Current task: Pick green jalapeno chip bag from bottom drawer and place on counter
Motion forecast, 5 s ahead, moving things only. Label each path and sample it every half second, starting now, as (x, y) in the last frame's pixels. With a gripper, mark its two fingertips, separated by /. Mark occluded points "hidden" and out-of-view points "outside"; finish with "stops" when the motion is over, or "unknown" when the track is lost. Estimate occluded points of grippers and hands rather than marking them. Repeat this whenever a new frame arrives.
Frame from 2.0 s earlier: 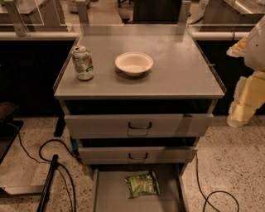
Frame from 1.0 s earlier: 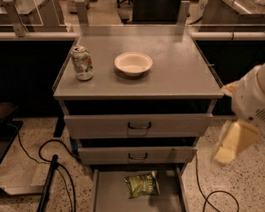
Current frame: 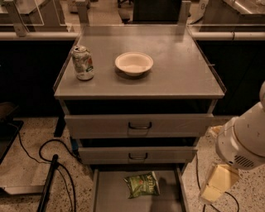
robot gripper: (202, 200)/(209, 130) (192, 209)/(198, 161) (189, 210)/(195, 171) (180, 210)/(188, 172) (171, 210)/(181, 168) (169, 210)/(178, 169) (163, 210)/(172, 173) (160, 210)/(168, 176) (159, 210)/(168, 176) (157, 210)/(167, 174) (156, 210)/(166, 174)

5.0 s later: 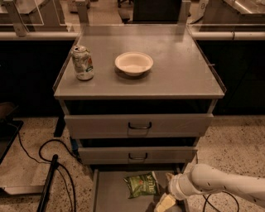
robot gripper: (156, 210)/(166, 174) (156, 210)/(166, 176) (155, 210)/(164, 176) (152, 208)/(160, 175) (149, 206)/(156, 174) (148, 206)/(154, 173) (147, 204)/(152, 173) (146, 202)/(152, 173) (145, 200)/(151, 173) (144, 197)/(150, 174) (145, 193)/(149, 177)

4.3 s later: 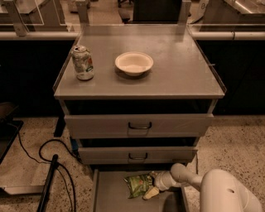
green jalapeno chip bag: (142, 185) (141, 186) (139, 187) (139, 189) (141, 192) (143, 195) (143, 200) (144, 198) (151, 194) (161, 187) (164, 184)
robot gripper: (144, 198)/(150, 174) (145, 194)/(149, 176) (146, 190)/(148, 179) (147, 187)/(148, 181) (149, 189)/(150, 183) (151, 191)/(152, 185) (151, 195)/(152, 190) (151, 195)/(152, 189) (158, 190)/(160, 185) (169, 184)/(170, 180) (172, 181)/(174, 176)

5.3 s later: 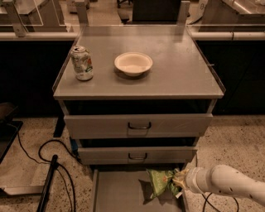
green jalapeno chip bag: (164, 183) (174, 169) (177, 164) (182, 158) (193, 138) (201, 125) (208, 113) (221, 90) (227, 79) (214, 76) (197, 75)
robot gripper: (173, 180)/(174, 175) (184, 168)/(186, 163) (188, 163)/(190, 158) (192, 157)/(195, 152) (205, 140)/(208, 135) (214, 128)/(218, 123) (222, 115)/(226, 111) (236, 93)/(241, 88) (243, 82)/(249, 77) (229, 78)/(235, 74) (211, 75)/(216, 70)

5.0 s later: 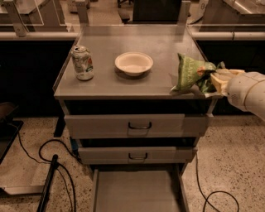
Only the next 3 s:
green jalapeno chip bag: (197, 75) (185, 74) (180, 70) (180, 65) (182, 65) (185, 65) (190, 66)
robot gripper: (211, 75)/(216, 70) (198, 72)/(203, 68) (192, 67)/(197, 63) (192, 63)/(196, 58) (194, 62)/(199, 58) (193, 64)/(201, 58) (187, 68)/(206, 55)

